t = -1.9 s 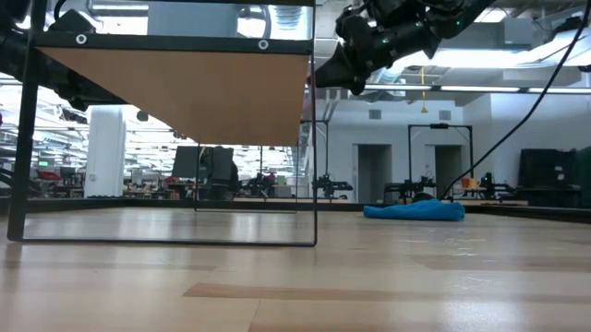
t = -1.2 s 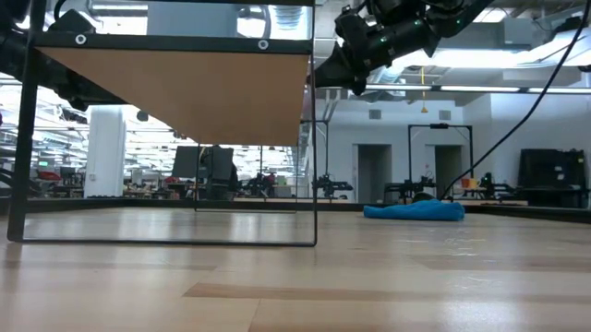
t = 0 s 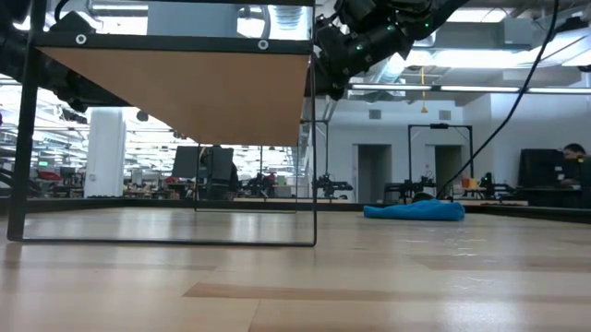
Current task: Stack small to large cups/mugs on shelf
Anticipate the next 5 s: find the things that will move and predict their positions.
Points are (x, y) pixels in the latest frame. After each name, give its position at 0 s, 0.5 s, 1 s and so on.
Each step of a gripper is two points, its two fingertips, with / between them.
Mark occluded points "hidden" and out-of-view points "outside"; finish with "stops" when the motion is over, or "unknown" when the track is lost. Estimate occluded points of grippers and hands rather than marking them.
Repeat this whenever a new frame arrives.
robot's left gripper: (139, 105)/(139, 105) (139, 105)/(139, 105) (139, 105)/(139, 105) (139, 105)/(139, 105) (139, 105)/(139, 105) (139, 105)/(139, 105) (139, 105)/(139, 105) (148, 77)/(148, 77) (150, 79)/(150, 79) (154, 84)/(154, 84) (160, 97)/(160, 97)
robot's right gripper: (286, 100)/(286, 102) (286, 100)/(286, 102) (287, 95)/(287, 96) (290, 102)/(291, 105) (292, 103)/(294, 106) (293, 105)/(296, 108) (298, 91)/(301, 94) (349, 69)/(352, 72) (401, 69)/(404, 72) (413, 93)/(414, 96) (430, 97)/(431, 101)

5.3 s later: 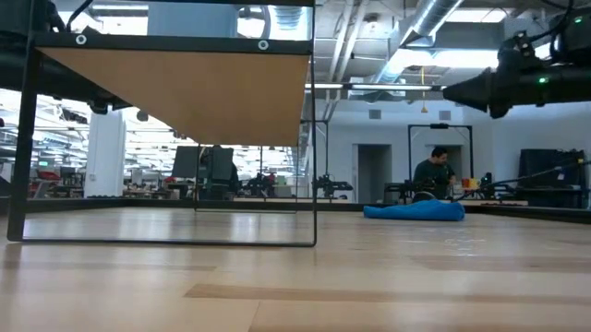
robot's left gripper: (160, 101)/(160, 101) (160, 103)/(160, 103) (160, 109)/(160, 109) stops
robot's right gripper: (444, 107)/(445, 111) (456, 117)/(456, 121) stops

